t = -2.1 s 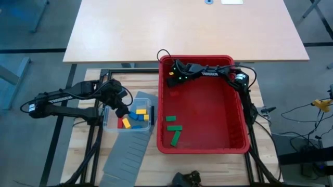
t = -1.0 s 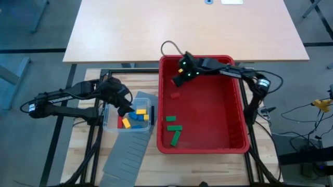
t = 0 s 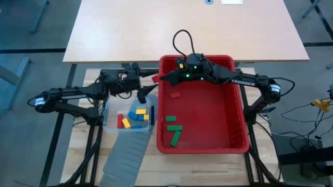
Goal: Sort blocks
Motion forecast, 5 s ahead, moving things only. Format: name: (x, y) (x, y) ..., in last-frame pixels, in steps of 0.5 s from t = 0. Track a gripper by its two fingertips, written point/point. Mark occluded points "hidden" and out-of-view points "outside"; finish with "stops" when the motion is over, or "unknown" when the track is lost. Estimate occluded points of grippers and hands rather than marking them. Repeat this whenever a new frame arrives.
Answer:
red block: (158, 78) (157, 79) (150, 85) (134, 98) (126, 112) (128, 119) stops
robot's left gripper: (156, 72)/(159, 83) (160, 76)/(162, 84) (157, 81)/(157, 85) (133, 100)/(134, 103) (127, 104)/(130, 112) stops
robot's right gripper: (162, 77)/(162, 77) (162, 79)/(162, 79) (161, 80)/(162, 79) (166, 83)/(168, 80) (176, 94)/(176, 90) (177, 98)/(177, 93) (177, 92)/(177, 86) (173, 89)/(174, 86) (175, 90)/(175, 90) (175, 94)/(175, 94) (176, 96)/(176, 96)

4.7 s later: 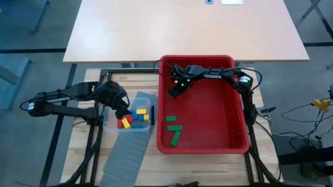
robot's right gripper: (176, 94)/(176, 94) (175, 97)/(175, 97) (185, 95)/(185, 95) (192, 94)/(192, 94) (181, 82)/(181, 82) (190, 85)/(190, 85) (190, 91)/(190, 91) (189, 94)/(190, 93) (187, 95)/(187, 89) (188, 97)/(188, 91) (189, 99)/(189, 94)

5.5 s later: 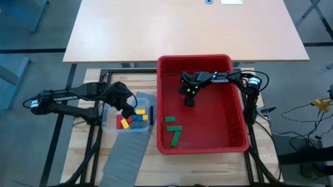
red block: (185, 97) (181, 91) (177, 86) (171, 83) (163, 85) (155, 87) (140, 96) (125, 113) (121, 118) stops
robot's left gripper: (131, 108)/(136, 114) (131, 108)/(136, 114) (141, 102)/(144, 109) (153, 84)/(154, 92) (162, 81)/(163, 88) (162, 86)/(162, 88) (148, 94)/(148, 96) (129, 106)/(130, 108) (130, 108)/(132, 113) (151, 105)/(151, 111) (162, 109)/(161, 115)
robot's right gripper: (185, 101)/(186, 96) (185, 99)/(186, 97) (184, 96)/(185, 94) (172, 83)/(172, 81) (162, 92)/(162, 90) (158, 95)/(157, 92) (161, 98)/(160, 94) (172, 108)/(173, 104) (177, 112)/(178, 107) (180, 107)/(180, 105) (187, 90)/(188, 89)

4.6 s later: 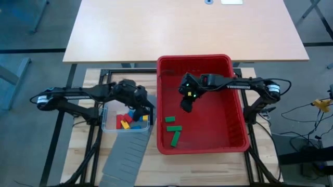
robot's left gripper: (154, 108)/(154, 114) (164, 110)/(163, 116) (170, 112)/(169, 118) (177, 112)/(176, 118) (177, 111)/(177, 117) (181, 108)/(180, 114) (175, 116)/(175, 122) (175, 115)/(175, 120) (179, 98)/(179, 105) (165, 93)/(166, 100) (146, 87)/(147, 93)
robot's right gripper: (181, 104)/(181, 103) (188, 90)/(189, 89) (190, 98)/(191, 98) (199, 87)/(199, 87) (208, 85)/(208, 85) (207, 87)/(207, 86) (207, 86)/(207, 86) (206, 86)/(206, 86) (206, 86)/(206, 86) (189, 101)/(189, 101) (181, 111)/(180, 106)

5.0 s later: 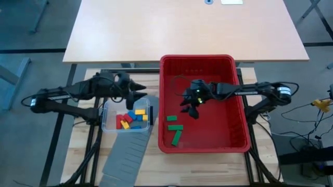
short green block: (172, 118) (172, 118) (172, 118) (172, 118) (172, 118) (172, 114) (173, 108) (171, 102) (166, 96) (162, 89) (162, 90)
robot's left gripper: (146, 87)/(147, 93) (139, 85)/(141, 90) (137, 86)/(139, 91) (138, 92)/(138, 94) (140, 91)/(140, 94) (140, 91)/(140, 94) (140, 91)/(140, 94) (146, 87)/(146, 91) (155, 86)/(154, 91) (167, 87)/(167, 94) (169, 88)/(169, 95)
robot's right gripper: (181, 111)/(180, 106) (179, 117)/(179, 110) (175, 122)/(174, 115) (174, 119)/(173, 112) (173, 120)/(173, 114) (171, 120)/(171, 115) (175, 114)/(175, 111) (168, 100)/(168, 97) (163, 93)/(163, 90) (162, 93)/(163, 90) (162, 96)/(162, 92)

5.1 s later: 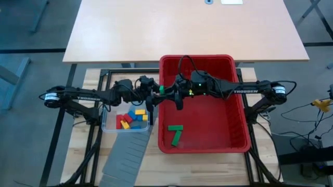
short green block: (162, 90) (161, 90) (159, 90) (157, 90) (138, 97) (135, 108) (132, 120) (131, 125) stops
robot's left gripper: (169, 88)/(169, 95) (168, 86)/(168, 92) (168, 89)/(168, 92) (164, 89)/(164, 92) (143, 97)/(144, 100) (136, 104)/(138, 108) stops
robot's right gripper: (162, 96)/(163, 92) (162, 97)/(162, 94) (162, 97)/(162, 93) (163, 96)/(163, 92) (165, 96)/(165, 92) (169, 98)/(169, 94) (185, 116)/(185, 111) (186, 125)/(186, 121) (181, 130)/(180, 124) (179, 132)/(178, 125) (178, 127)/(178, 124)

